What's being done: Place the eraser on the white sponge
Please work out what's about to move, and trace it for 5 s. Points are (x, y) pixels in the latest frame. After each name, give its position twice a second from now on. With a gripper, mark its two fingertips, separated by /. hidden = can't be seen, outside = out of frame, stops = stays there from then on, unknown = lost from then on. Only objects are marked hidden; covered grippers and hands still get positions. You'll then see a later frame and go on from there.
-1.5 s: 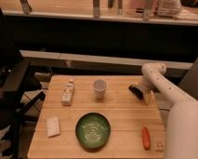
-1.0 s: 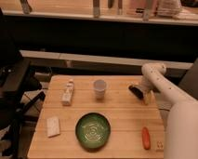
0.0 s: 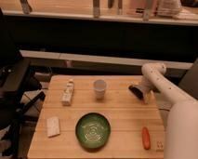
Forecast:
black eraser: (136, 92) (134, 92) (132, 92) (130, 92) (129, 91) (127, 91) (125, 91) (123, 91) (117, 93) (111, 94) (105, 96)
translucent plastic cup: (100, 89) (100, 89) (100, 89) (100, 89) (100, 89) (100, 89) (100, 89) (100, 89) (95, 91) (90, 93) (86, 94)
robot's right gripper: (144, 102)/(136, 92) (141, 98)/(139, 96) (140, 97)/(139, 96) (132, 96)/(132, 95) (132, 96)/(130, 94) (130, 96)/(129, 95) (129, 96)/(128, 95) (126, 97)/(126, 96) (124, 97)/(122, 95) (120, 96)/(119, 95) (114, 96)/(113, 95)

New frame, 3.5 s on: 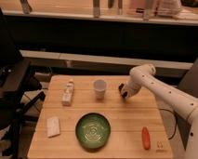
black eraser: (123, 91) (117, 93) (111, 94) (105, 96) (99, 98) (93, 99) (87, 101) (81, 103) (75, 105) (69, 106) (63, 108)
translucent plastic cup: (100, 89) (95, 91) (90, 93) (86, 94) (81, 96) (76, 98) (71, 99) (67, 101) (62, 103) (57, 105) (52, 106)
robot's right gripper: (126, 97)/(126, 96) (124, 97)/(122, 95) (120, 96)/(119, 95) (114, 96)/(113, 95) (113, 96)/(112, 95) (103, 97)/(102, 96) (98, 98)/(97, 98) (89, 101)/(88, 100) (82, 104)/(80, 103) (77, 107)/(76, 106) (69, 112)/(67, 112)

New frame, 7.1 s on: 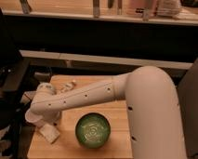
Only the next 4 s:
black eraser: (51, 122) (51, 123) (50, 125) (50, 127) (50, 128) stops
robot's right gripper: (57, 124)/(55, 124) (60, 123)/(58, 123) (60, 129)/(59, 129) (58, 133)/(56, 133) (56, 133)/(55, 133) (56, 131)/(54, 132) (56, 134)/(54, 134) (60, 132)/(51, 134) (65, 131)/(42, 135)

